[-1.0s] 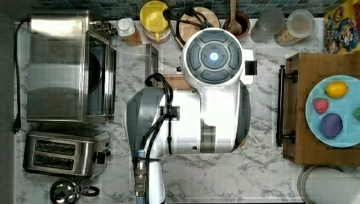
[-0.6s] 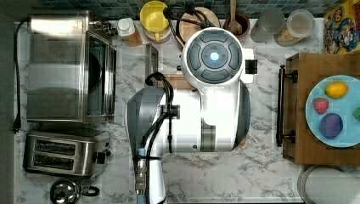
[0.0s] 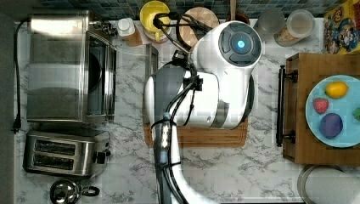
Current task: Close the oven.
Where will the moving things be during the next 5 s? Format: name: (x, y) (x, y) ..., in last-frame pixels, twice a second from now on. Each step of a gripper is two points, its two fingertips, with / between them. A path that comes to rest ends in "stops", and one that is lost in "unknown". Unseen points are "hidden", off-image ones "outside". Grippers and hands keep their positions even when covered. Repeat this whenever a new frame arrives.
glass toaster oven door: (134, 83) (134, 83) (134, 83) (134, 83) (134, 83) (134, 83) (134, 83) (134, 83) (134, 83) (132, 82) (124, 81)
gripper: (193, 69)/(188, 67) (186, 76)/(181, 75) (179, 84)/(175, 83) (179, 80)/(174, 80) (176, 85)/(172, 84) (168, 89)/(164, 89) (161, 86)/(157, 85) (160, 84)/(156, 83) (159, 86)/(156, 85) (154, 84)/(150, 84) (139, 80)/(135, 81)

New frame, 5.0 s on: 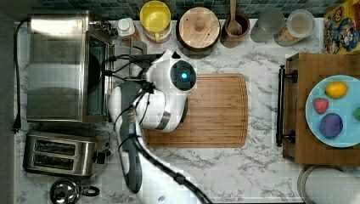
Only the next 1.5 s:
glass toaster oven door: (124, 81) (108, 78) (99, 78) (99, 78)
gripper: (139, 80)/(135, 81) (121, 78)/(116, 80) (99, 84)/(93, 85) (77, 83)/(71, 84)

